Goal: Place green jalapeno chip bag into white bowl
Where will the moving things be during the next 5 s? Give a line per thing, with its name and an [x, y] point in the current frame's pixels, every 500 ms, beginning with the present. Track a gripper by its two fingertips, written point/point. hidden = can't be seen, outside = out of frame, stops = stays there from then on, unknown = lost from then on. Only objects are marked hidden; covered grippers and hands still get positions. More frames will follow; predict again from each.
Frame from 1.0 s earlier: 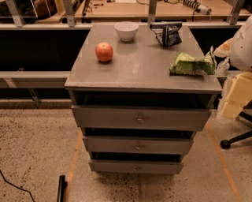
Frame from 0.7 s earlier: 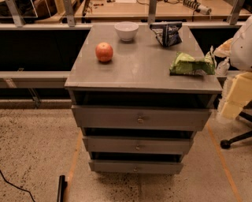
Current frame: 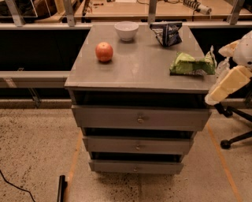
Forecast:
green jalapeno chip bag: [193, 65] [193, 65] [193, 65] [193, 65] [193, 65] [193, 65] [191, 65] [188, 60] [179, 49] [172, 40] [165, 30]
robot gripper: [209, 101]/[220, 51] [200, 86]/[219, 53] [195, 80]/[216, 53] [190, 78]/[212, 52] [186, 73]/[205, 54] [186, 70]/[202, 55] [186, 68]/[196, 56] [183, 63]/[188, 54] [175, 50]/[179, 43] [168, 41]/[172, 34] [161, 31]/[165, 25]

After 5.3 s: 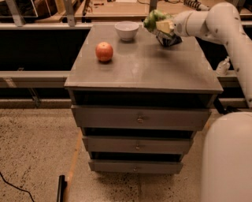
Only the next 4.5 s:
green jalapeno chip bag: [160, 24] [150, 13] [143, 8] [136, 6] [128, 6] [125, 6] [125, 12] [127, 19] [127, 21] [127, 21]
robot gripper: [157, 25]/[161, 19] [148, 13]/[151, 8] [141, 6]/[145, 2] [135, 3]/[138, 0] [128, 5]/[131, 1] [125, 6]/[128, 2] [120, 7]/[127, 3] [115, 9]/[128, 4] [114, 6]/[131, 2] [116, 4]/[133, 0]

